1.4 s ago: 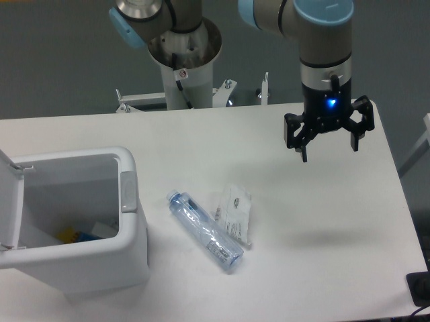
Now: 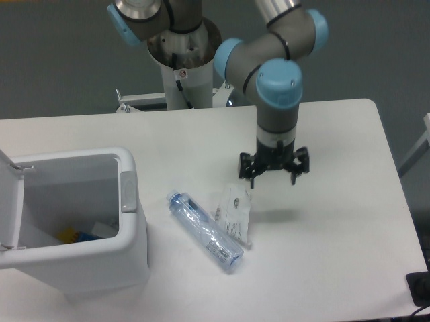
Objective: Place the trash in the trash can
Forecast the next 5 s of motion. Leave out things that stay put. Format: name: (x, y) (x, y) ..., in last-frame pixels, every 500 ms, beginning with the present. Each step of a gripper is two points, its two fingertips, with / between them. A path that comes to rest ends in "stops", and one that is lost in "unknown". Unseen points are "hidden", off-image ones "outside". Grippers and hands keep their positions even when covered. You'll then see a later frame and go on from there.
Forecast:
white plastic wrapper: (235, 214) (236, 215) (241, 221) (290, 213) (230, 183) (102, 187) (94, 224) (101, 233) stops
gripper: (293, 179)/(256, 183) (266, 203)/(231, 203) (247, 205)/(247, 205) (285, 197)/(285, 197) (265, 165)/(265, 165) (79, 155)/(79, 155) (88, 184)/(33, 166) (188, 188)/(132, 182) (267, 222)/(228, 233) (255, 240)/(222, 254) (246, 246)/(214, 259)

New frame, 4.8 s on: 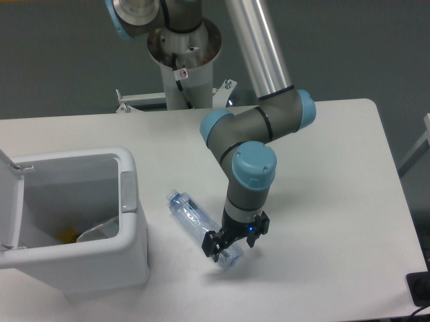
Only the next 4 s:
clear plastic bottle: (206, 231) (208, 229) (215, 222) (241, 220) (235, 202) (157, 184) (91, 208) (73, 229) (69, 234)
gripper: (250, 245)/(217, 258) (245, 247)/(213, 260) (242, 250)/(221, 259) (269, 249)/(247, 258) (302, 231)/(272, 233) (178, 192)/(135, 184) (99, 231)/(56, 220) (112, 234)/(44, 214) (294, 214)/(232, 220)

